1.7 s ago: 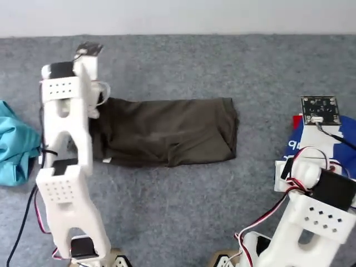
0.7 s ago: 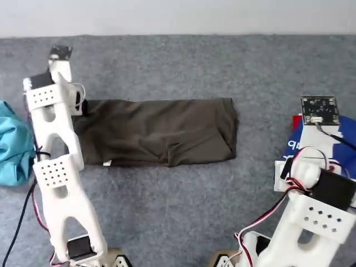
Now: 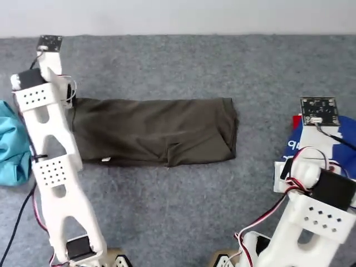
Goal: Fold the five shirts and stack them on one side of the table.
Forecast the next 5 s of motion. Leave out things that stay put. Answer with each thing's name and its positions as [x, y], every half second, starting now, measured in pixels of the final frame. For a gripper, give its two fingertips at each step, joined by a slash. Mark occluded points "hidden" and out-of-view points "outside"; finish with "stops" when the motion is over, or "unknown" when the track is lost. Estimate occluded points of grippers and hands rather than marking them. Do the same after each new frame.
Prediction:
dark olive shirt: [153, 132] [153, 132] [153, 132] [150, 132] [166, 132] [188, 131] [193, 132] stops
left gripper: [65, 108]/[74, 107] [68, 123]/[81, 123] [71, 137]/[87, 140] [76, 136]/[81, 137] [116, 120]/[121, 121] [190, 128]/[195, 130] [201, 122]/[206, 124] [195, 113]/[202, 115] [209, 117]/[215, 120] [193, 112]/[200, 116] [154, 101]/[161, 103]
right gripper: [298, 176]/[305, 177] [298, 176]/[305, 177] [298, 176]/[305, 177] [298, 176]/[305, 177] [298, 176]/[305, 177] [296, 178]/[302, 180] [295, 179]/[302, 180] [295, 179]/[302, 180] [295, 179]/[302, 180] [286, 173]/[293, 174] [270, 164]/[279, 165]

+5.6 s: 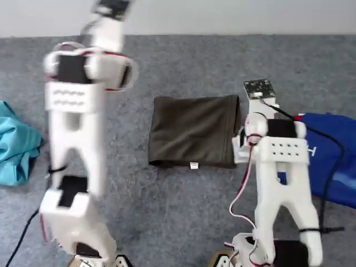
dark olive shirt: [194, 132] [194, 132] [194, 132] [200, 131] [210, 130] [220, 130] [220, 130] [220, 130] [222, 129] [232, 128] [279, 122]
left gripper: [107, 86]/[116, 87] [70, 98]/[80, 97] [34, 109]/[44, 108] [18, 114]/[28, 112] [16, 115]/[26, 113] [14, 116]/[24, 113] [14, 116]/[24, 113] [14, 116]/[24, 113] outside outside outside
right gripper: [251, 154]/[261, 153] [234, 148]/[245, 147] [217, 143]/[228, 142] [217, 137]/[226, 134] [228, 131]/[235, 125] [239, 125]/[243, 115] [231, 121]/[241, 119] [223, 117]/[240, 123] [221, 123]/[234, 129] [236, 123]/[245, 125] [280, 117]/[287, 119]

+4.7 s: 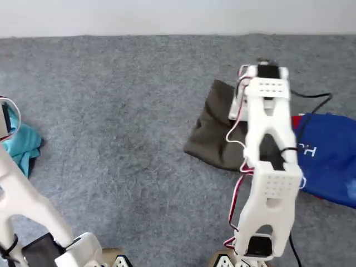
dark olive shirt: [236, 128] [308, 117] [326, 146] [328, 149] [330, 148] [331, 145] stops
left gripper: outside outside outside outside outside outside outside outside outside [4, 164]/[31, 159] [2, 170]/[23, 166]
right gripper: [242, 122]/[249, 123] [306, 114]/[313, 116] [345, 140]/[352, 143] outside outside [349, 151]/[355, 156] [349, 146]/[355, 153] [348, 143]/[355, 151] [342, 146]/[351, 154] [326, 165]/[335, 171] [320, 172]/[329, 177]

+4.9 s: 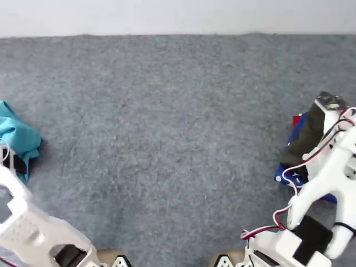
turquoise printed T-shirt: [11, 145] [10, 143] [11, 117] [47, 92] [135, 105] [144, 112] [134, 131] [131, 138] [129, 142] [128, 145] [128, 145]
left gripper: [2, 172]/[26, 169] [2, 159]/[11, 157] outside [44, 64]/[52, 62] [164, 78]/[170, 81] [171, 77]/[179, 80] [140, 122]/[168, 132] [93, 140]/[124, 146] [42, 150]/[72, 151] [1, 161]/[30, 158] [1, 176]/[28, 170]
right gripper: [320, 172]/[329, 177] [319, 172]/[328, 177] [314, 169]/[323, 174] [310, 168]/[319, 173] [310, 168]/[319, 173] [309, 168]/[318, 173] [268, 165]/[278, 157] [236, 161]/[245, 150] [205, 158]/[213, 144] [179, 153]/[185, 139] [168, 145]/[173, 139]

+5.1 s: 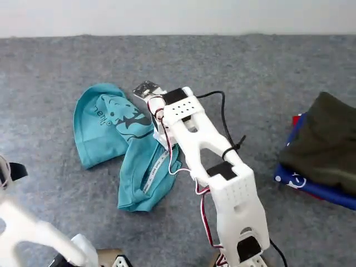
turquoise printed T-shirt: [128, 145] [142, 137] [175, 126] [178, 128] [177, 130] [174, 135] [173, 135] stops
left gripper: [1, 179]/[27, 172] [1, 179]/[27, 172] [1, 179]/[27, 172] [1, 179]/[27, 172] [1, 179]/[27, 172] [1, 178]/[29, 171] [4, 174]/[36, 166] [4, 174]/[36, 166] [4, 174]/[36, 166] [5, 175]/[38, 168] [7, 176]/[41, 171]
right gripper: [166, 143]/[170, 139] [205, 113]/[209, 108] [241, 76]/[246, 72] [251, 81]/[256, 77] [256, 94]/[260, 90] [255, 124]/[261, 118] [254, 127]/[261, 115] [223, 144]/[228, 127] [207, 194]/[206, 172] [200, 207]/[200, 191] [196, 196]/[197, 190]

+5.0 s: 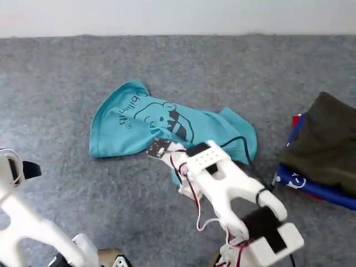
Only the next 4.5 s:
turquoise printed T-shirt: [173, 137] [171, 133] [171, 129] [183, 133] [184, 134] [188, 131] [190, 112] [184, 110] [176, 123] [167, 136]
left gripper: [7, 176]/[41, 171] [8, 176]/[42, 171] [56, 155]/[89, 155] [101, 163]/[128, 171] [117, 169]/[142, 178] [118, 155]/[131, 160] [88, 100]/[94, 102] [61, 72]/[67, 77] [49, 77]/[56, 86] [37, 82]/[45, 94]
right gripper: [196, 196]/[197, 190] [201, 178]/[203, 172] [245, 148]/[250, 143] [262, 147]/[267, 142] [262, 148]/[267, 143] [263, 143]/[268, 138] [269, 103]/[274, 97] [272, 71]/[278, 64] [273, 58]/[280, 50] [274, 45]/[282, 36]

